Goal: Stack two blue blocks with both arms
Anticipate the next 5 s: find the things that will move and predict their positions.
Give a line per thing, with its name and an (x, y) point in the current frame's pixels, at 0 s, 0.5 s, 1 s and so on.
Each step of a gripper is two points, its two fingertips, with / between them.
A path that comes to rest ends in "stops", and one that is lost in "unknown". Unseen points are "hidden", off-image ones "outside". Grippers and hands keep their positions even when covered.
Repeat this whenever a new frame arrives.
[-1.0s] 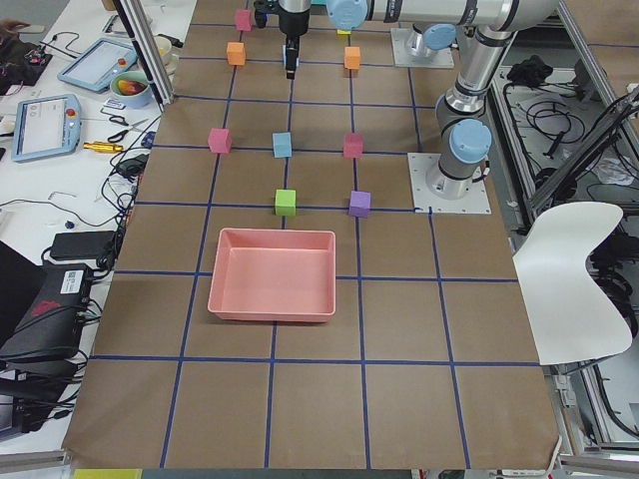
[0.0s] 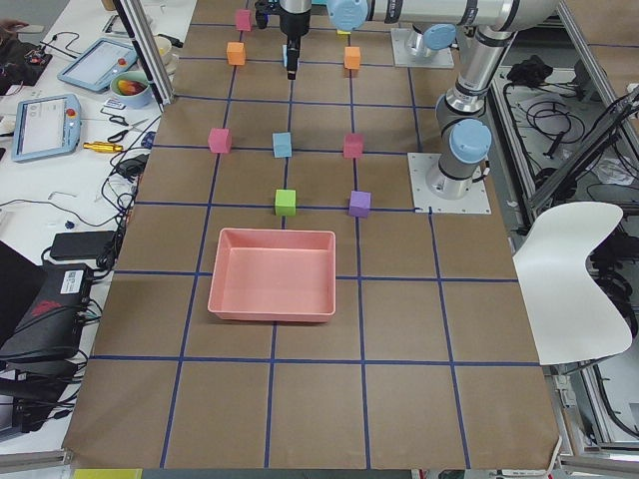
light blue block: (283, 145) (283, 145) (283, 145) (283, 145) (283, 145) (283, 145) (283, 145) (280, 137) (276, 127) (281, 110) (288, 96)
light blue block: (291, 56) (291, 56) (291, 56) (291, 56) (291, 56) (291, 56) hidden hidden hidden (296, 99) (296, 99)
left gripper: (292, 80)/(292, 72) (290, 90)/(290, 82) (287, 111)/(287, 102) (284, 132)/(284, 122) (279, 146)/(280, 136) (277, 150)/(278, 139) (280, 150)/(280, 140) (277, 142)/(278, 132) (273, 132)/(274, 122) (278, 115)/(279, 105) (285, 100)/(286, 91)
right gripper: outside outside outside (286, 48)/(286, 41) (290, 55)/(290, 47) (290, 63)/(290, 55) (287, 73)/(287, 65) (290, 86)/(290, 77) (295, 100)/(295, 91) (293, 85)/(293, 76) (291, 67)/(291, 58)

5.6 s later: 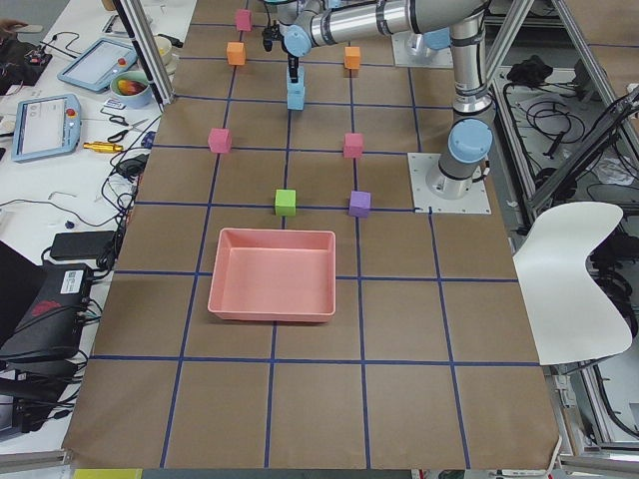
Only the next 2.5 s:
left gripper: (294, 83)/(295, 74) (295, 87)/(295, 77) (287, 83)/(287, 73) (278, 76)/(278, 68) (278, 77)/(278, 68) (285, 81)/(285, 72)

